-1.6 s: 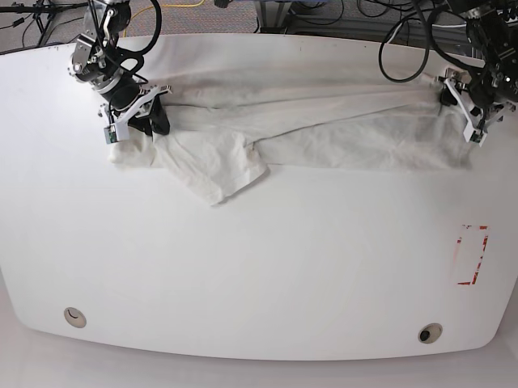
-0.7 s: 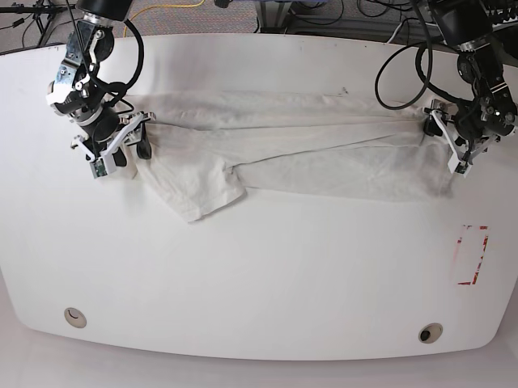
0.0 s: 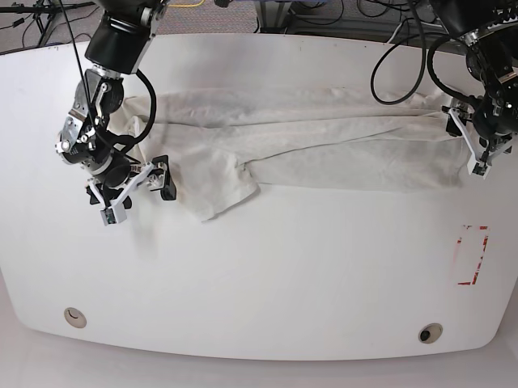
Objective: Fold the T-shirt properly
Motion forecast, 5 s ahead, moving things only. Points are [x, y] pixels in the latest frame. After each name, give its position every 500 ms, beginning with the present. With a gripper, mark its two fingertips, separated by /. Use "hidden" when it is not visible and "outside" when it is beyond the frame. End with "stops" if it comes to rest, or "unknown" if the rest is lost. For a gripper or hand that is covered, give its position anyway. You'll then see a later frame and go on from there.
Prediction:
robot's left gripper: [478, 147]/[453, 138] [478, 147]/[453, 139] [478, 147]/[453, 138] [477, 147]/[452, 138] [476, 147]/[451, 138] [467, 147]/[442, 138] stops
robot's right gripper: [170, 203]/[131, 209] [199, 202]/[166, 208] [202, 206]/[187, 208] [189, 218]/[188, 218] [203, 181]/[202, 181] [238, 136]/[232, 140] [255, 113]/[228, 137] [205, 147]/[183, 156] [251, 116]/[231, 129] [275, 91]/[257, 110] [248, 123]/[228, 142]

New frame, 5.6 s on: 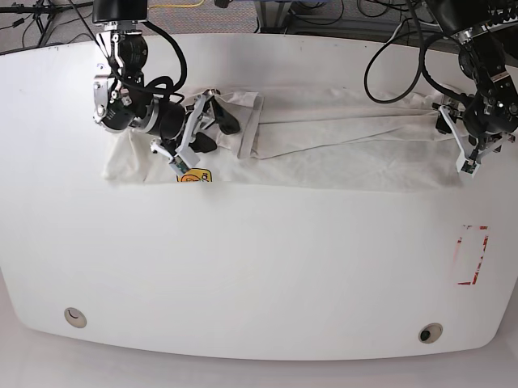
robot's left gripper: [467, 145]/[442, 136] [467, 145]/[442, 136] [467, 145]/[442, 136] [487, 150]/[462, 146] [467, 159]/[442, 152] [443, 139]/[419, 132] [446, 137]/[422, 130] [460, 157]/[435, 148] [493, 155]/[457, 153] [494, 128]/[467, 132] [461, 133]/[434, 135]
robot's right gripper: [240, 133]/[221, 148] [301, 128]/[284, 148] [291, 147]/[273, 171] [246, 139]/[239, 147] [209, 140]/[204, 144] [202, 144]/[197, 147] [200, 155]/[195, 158] [198, 160]/[193, 164] [207, 166]/[202, 170] stops

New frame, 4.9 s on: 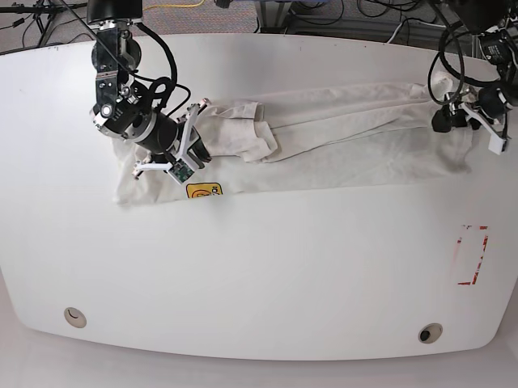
white T-shirt with yellow print: [290, 141] [287, 141] [298, 140] [274, 149] [251, 157] [238, 159] [226, 160] [206, 156] [196, 153] stops
robot's left gripper: [468, 131]/[441, 133] [439, 133]/[428, 133] [445, 140]/[442, 139] [385, 157]/[382, 155] [332, 176]/[329, 173] [309, 181]/[302, 176] [285, 187]/[278, 183] [248, 183]/[235, 169] [234, 194]/[213, 166] [278, 233]/[256, 205] [329, 247]/[307, 228]
robot's right gripper: [208, 163]/[203, 168] [208, 163]/[203, 168] [207, 164]/[201, 168] [211, 164]/[206, 169] [212, 163]/[207, 167] [212, 163]/[207, 167] [212, 163]/[207, 167] [216, 166]/[210, 170] [172, 182]/[166, 185] [140, 187]/[134, 190] [139, 197]/[132, 199]

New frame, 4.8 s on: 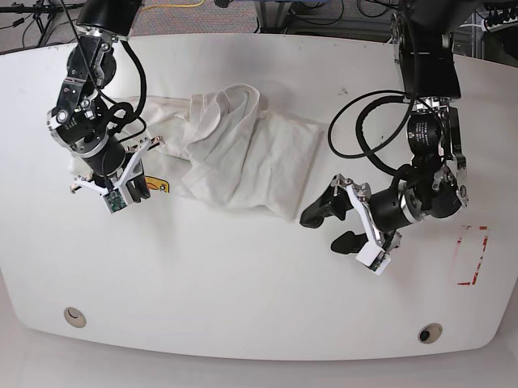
robot's left gripper: [330, 252]/[304, 230] [328, 243]/[306, 223] [399, 228]/[370, 211] [428, 220]/[397, 205] [425, 209]/[395, 194] [424, 204]/[395, 189] [423, 192]/[394, 177] [422, 189]/[393, 173] [388, 196]/[359, 181] [287, 227]/[267, 212] [243, 186]/[242, 185]
robot's right gripper: [144, 199]/[138, 202] [154, 193]/[144, 197] [200, 192]/[155, 203] [217, 156]/[177, 163] [229, 146]/[195, 150] [215, 162]/[213, 162] [201, 182]/[200, 183] [192, 187]/[190, 188] [189, 181]/[153, 193] [141, 175]/[101, 185] [86, 169]/[48, 169]

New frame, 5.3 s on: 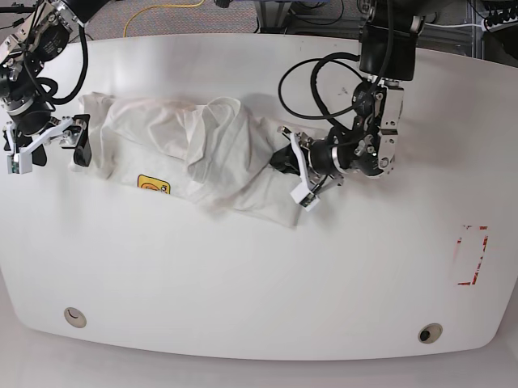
white T-shirt with yellow print: [199, 158] [226, 161] [253, 165] [253, 165] [253, 165] [251, 165] [236, 166] [241, 168] [247, 172] stops
robot's left gripper: [275, 173]/[273, 172] [320, 175]/[319, 174] [345, 174]/[343, 173] [345, 174]/[343, 173] [344, 174]/[343, 173] [343, 173]/[341, 172] [319, 171]/[317, 170] [289, 168]/[288, 167] [280, 166]/[278, 165] [278, 165]/[276, 165] [279, 166]/[272, 163]
robot's right gripper: [82, 168]/[43, 166] [103, 159]/[68, 154] [125, 153]/[95, 144] [146, 155]/[119, 143] [179, 162]/[151, 154] [169, 163]/[164, 162] [159, 169]/[157, 169] [206, 180]/[203, 181] [263, 193]/[261, 194] [277, 190]/[273, 191] [281, 203]/[259, 210]

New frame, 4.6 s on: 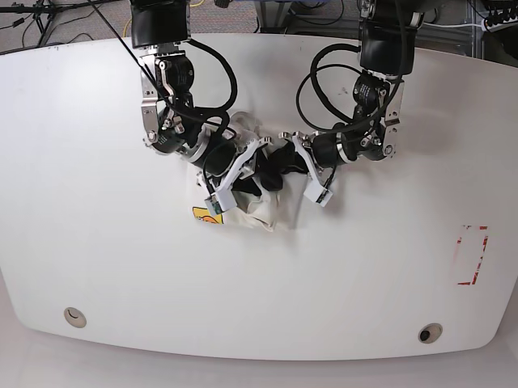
white T-shirt with yellow print: [250, 173] [248, 176] [248, 175] [254, 176] [267, 179] [275, 181] stops
robot's left gripper: [278, 165]/[276, 165] [279, 166]/[270, 162] [278, 172]/[265, 166] [291, 180]/[277, 176] [320, 207]/[307, 205] [394, 221]/[382, 220] [443, 213]/[431, 212] [452, 197]/[440, 196] [452, 192]/[440, 192] [450, 191]/[438, 190] [441, 188]/[429, 187]
robot's right gripper: [278, 191]/[269, 195] [281, 205]/[258, 212] [296, 199]/[267, 216] [284, 211]/[249, 236] [272, 204]/[236, 230] [281, 168]/[247, 191] [302, 156]/[269, 180] [359, 175]/[336, 195] [336, 200]/[313, 227] [313, 148]/[295, 176] [300, 152]/[283, 175]

